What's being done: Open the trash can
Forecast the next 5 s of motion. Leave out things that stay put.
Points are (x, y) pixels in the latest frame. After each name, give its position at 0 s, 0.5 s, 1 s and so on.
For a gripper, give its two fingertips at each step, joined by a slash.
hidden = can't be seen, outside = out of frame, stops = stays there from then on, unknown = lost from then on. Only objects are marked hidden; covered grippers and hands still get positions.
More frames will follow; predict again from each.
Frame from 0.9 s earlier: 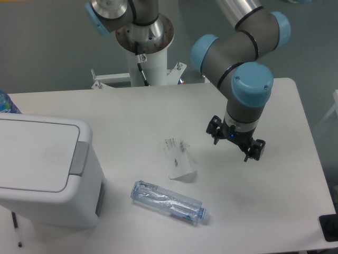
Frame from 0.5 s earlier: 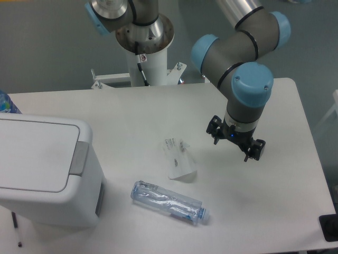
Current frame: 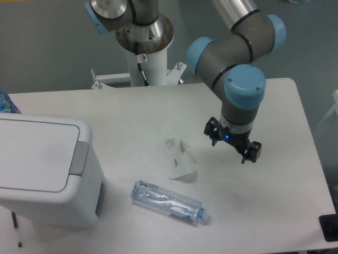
gripper: (248, 160)/(221, 143) (243, 162)/(212, 149) (218, 167)/(179, 158) (167, 165)/(127, 155) (135, 165)/(97, 152) (125, 173)/(86, 159) (123, 175)/(85, 162) (123, 175)/(86, 162) (132, 180)/(93, 167) (226, 176)/(187, 168) (243, 170)/(209, 160)

